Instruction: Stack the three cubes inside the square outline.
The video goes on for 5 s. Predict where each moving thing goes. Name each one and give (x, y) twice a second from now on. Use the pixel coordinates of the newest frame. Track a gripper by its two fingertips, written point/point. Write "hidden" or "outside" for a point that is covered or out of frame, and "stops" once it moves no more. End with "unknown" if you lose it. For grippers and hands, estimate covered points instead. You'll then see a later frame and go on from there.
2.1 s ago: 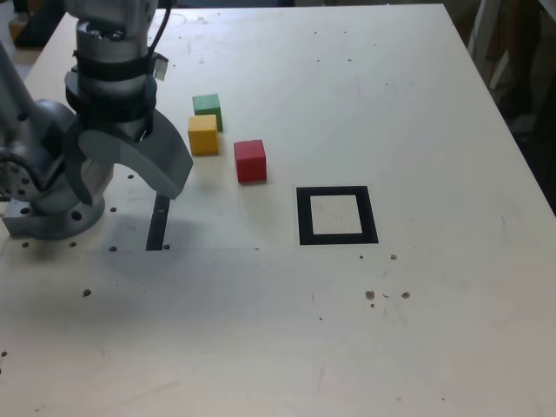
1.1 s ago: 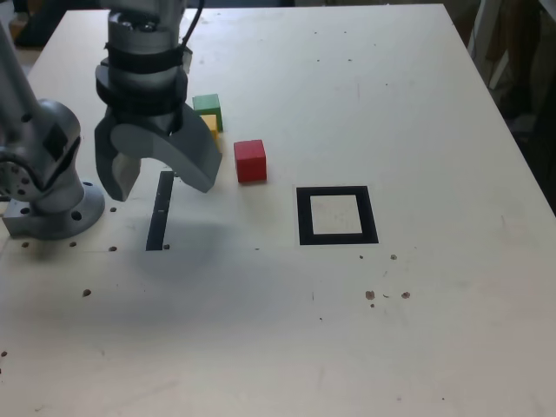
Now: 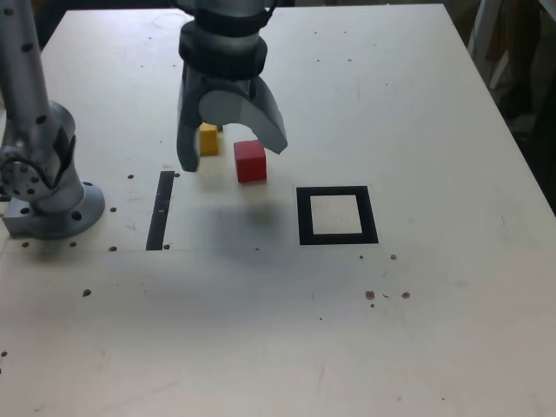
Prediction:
gripper: (273, 170)/(196, 159) (285, 168)/(212, 159) (293, 174)/(226, 164) (294, 180)/(234, 170) (280, 178)/(238, 171) (266, 172)/(242, 168) (266, 172)/(243, 168) (266, 172)/(243, 168) (274, 170)/(249, 166) (268, 174)/(242, 169) (287, 164)/(214, 153)

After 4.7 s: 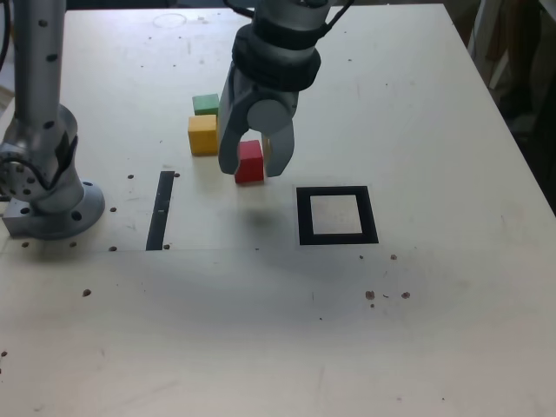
red cube: (248, 162) (248, 162) (248, 162) (248, 162) (248, 162) (250, 161) (266, 159) (299, 166) (319, 190) (328, 200) (330, 202)
gripper: (289, 174)/(237, 164) (282, 161)/(210, 152) (288, 154)/(219, 148) (285, 172)/(221, 165) (259, 173)/(226, 170) (257, 174)/(233, 172) (274, 173)/(250, 170) (310, 181)/(284, 177) (329, 205)/(303, 200) (339, 215)/(312, 209) (382, 221)/(311, 206)

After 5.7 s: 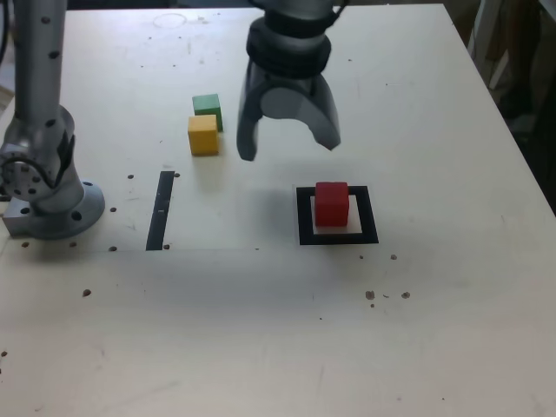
yellow cube: (203, 136) (203, 136) (203, 136) (203, 136) (200, 136) (201, 136) (226, 123) (275, 120) (307, 145) (325, 166) (330, 175)
gripper: (327, 162)/(253, 148) (265, 139)/(193, 125) (233, 144)/(167, 130) (218, 155)/(175, 145) (202, 150)/(181, 146) (205, 150)/(184, 147) (236, 135)/(214, 130) (283, 135)/(259, 130) (315, 163)/(291, 157) (331, 185)/(307, 179) (335, 193)/(311, 187)

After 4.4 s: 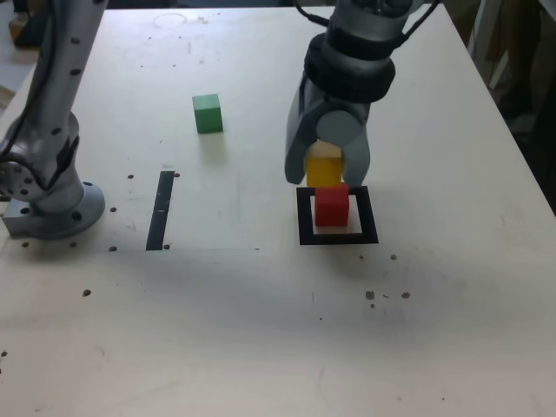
yellow cube: (324, 163) (329, 175) (331, 178) stops
gripper: (329, 180)/(304, 175) (334, 192)/(311, 186) (363, 202)/(309, 188) (382, 204)/(309, 185) (333, 138)/(257, 123) (268, 107)/(195, 92) (235, 119)/(168, 108) (231, 123)/(170, 115) (229, 127)/(182, 121) (208, 124)/(188, 121) (209, 123)/(190, 121)

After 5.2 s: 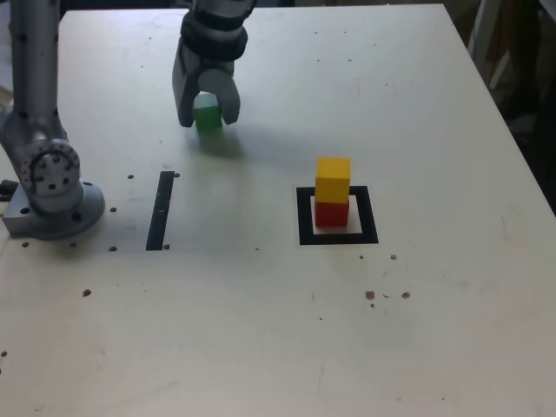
green cube: (207, 112) (246, 97) (286, 91) (316, 114) (330, 130) (330, 140) (330, 147) (331, 152) stops
gripper: (214, 122)/(194, 120) (256, 110)/(234, 106) (299, 106)/(273, 100) (330, 132)/(304, 125) (344, 145)/(318, 138) (341, 157)/(315, 149) (348, 165)/(314, 154) (389, 177)/(312, 152) (374, 147)/(293, 124) (314, 121)/(231, 98) (233, 167)/(154, 147)

